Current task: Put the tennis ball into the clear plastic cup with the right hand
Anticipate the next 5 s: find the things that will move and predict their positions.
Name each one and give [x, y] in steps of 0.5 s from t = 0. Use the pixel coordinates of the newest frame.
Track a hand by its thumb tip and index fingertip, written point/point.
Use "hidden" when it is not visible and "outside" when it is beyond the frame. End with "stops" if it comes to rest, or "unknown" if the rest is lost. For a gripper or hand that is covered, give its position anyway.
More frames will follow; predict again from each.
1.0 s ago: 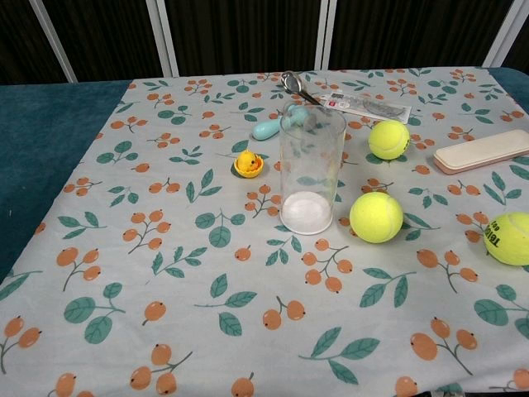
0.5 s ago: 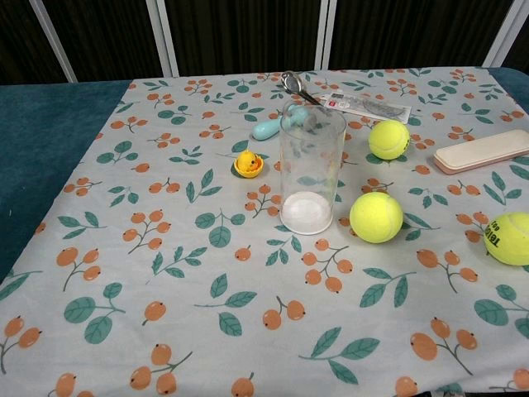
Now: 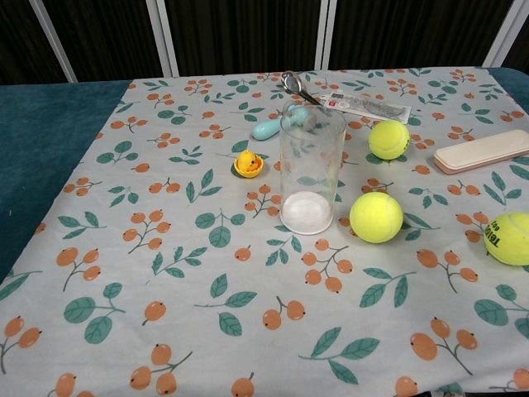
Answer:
yellow tennis ball with black lettering: [512, 238] [512, 238] [512, 238] [512, 238] [512, 238] [507, 241] [504, 180] [467, 66] [385, 53] [344, 80] [319, 154]
right robot hand: outside outside outside [527, 226]/[495, 160] [527, 256]/[485, 187] [515, 269]/[475, 210] [505, 209]/[474, 163] [466, 97]/[436, 46] [384, 83]/[353, 23] [345, 108]/[306, 42] [325, 126]/[277, 43]

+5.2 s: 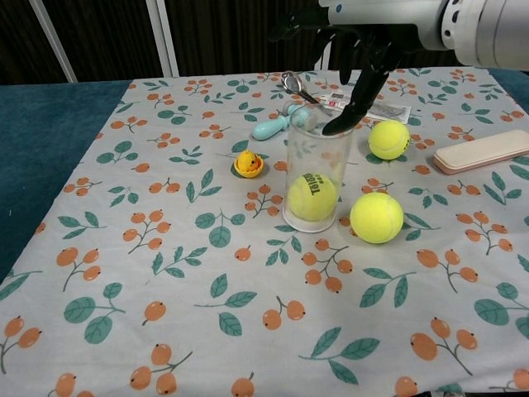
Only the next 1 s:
right robot hand: [323, 131]/[270, 38] [475, 62]/[467, 0] outside

